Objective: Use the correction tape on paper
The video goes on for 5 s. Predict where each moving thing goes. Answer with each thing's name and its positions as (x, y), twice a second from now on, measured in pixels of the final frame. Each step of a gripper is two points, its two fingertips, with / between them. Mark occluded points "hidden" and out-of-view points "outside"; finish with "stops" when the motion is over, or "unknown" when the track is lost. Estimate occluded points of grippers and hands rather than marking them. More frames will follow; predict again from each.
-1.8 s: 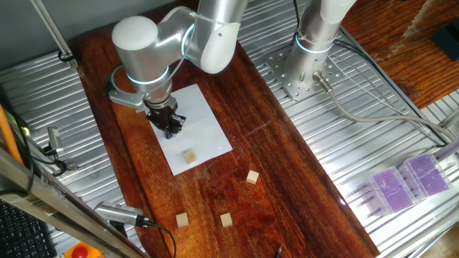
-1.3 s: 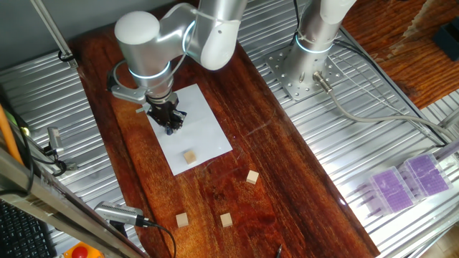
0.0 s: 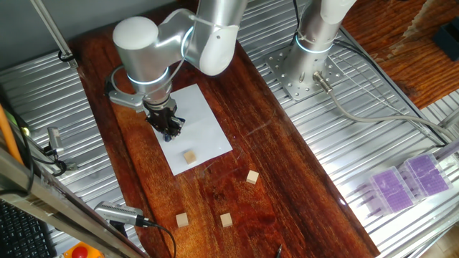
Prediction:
blue correction tape dispenser: (174, 130) (175, 127) (177, 123) (177, 124) (177, 128) (175, 130) (175, 128) (177, 124) stops
gripper: (173, 137)/(169, 136) (174, 133)/(170, 132) (177, 130)/(173, 129) (176, 132)/(173, 131) (175, 136)/(171, 135) (174, 138)/(171, 137) (174, 134)/(170, 133) (176, 130)/(172, 129) stops

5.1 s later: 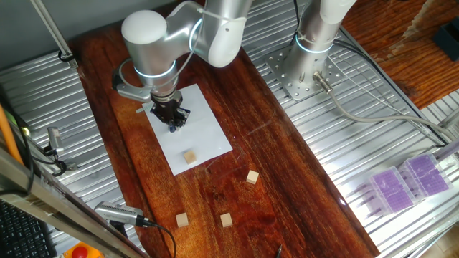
blue correction tape dispenser: (178, 121) (178, 120) (176, 120) (174, 124) (174, 129) (175, 130) (176, 131) (179, 131) (180, 130) stops
gripper: (177, 128)/(173, 127) (177, 127)/(173, 126) (176, 126)/(172, 125) (173, 132)/(169, 131) (174, 133)/(171, 132) (176, 134)/(172, 133) (177, 134)/(174, 133) (180, 133)/(176, 132) (182, 132)/(178, 131) stops

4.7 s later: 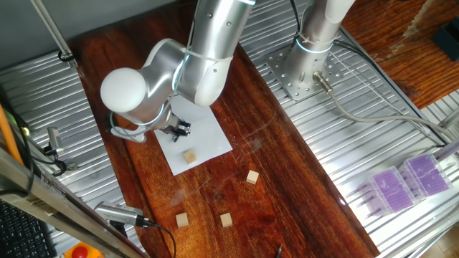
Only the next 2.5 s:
gripper: (183, 133)/(177, 131) (187, 133)/(172, 129) (185, 128)/(174, 125) (181, 122)/(171, 119) (169, 119)/(161, 117) (165, 118)/(165, 118)

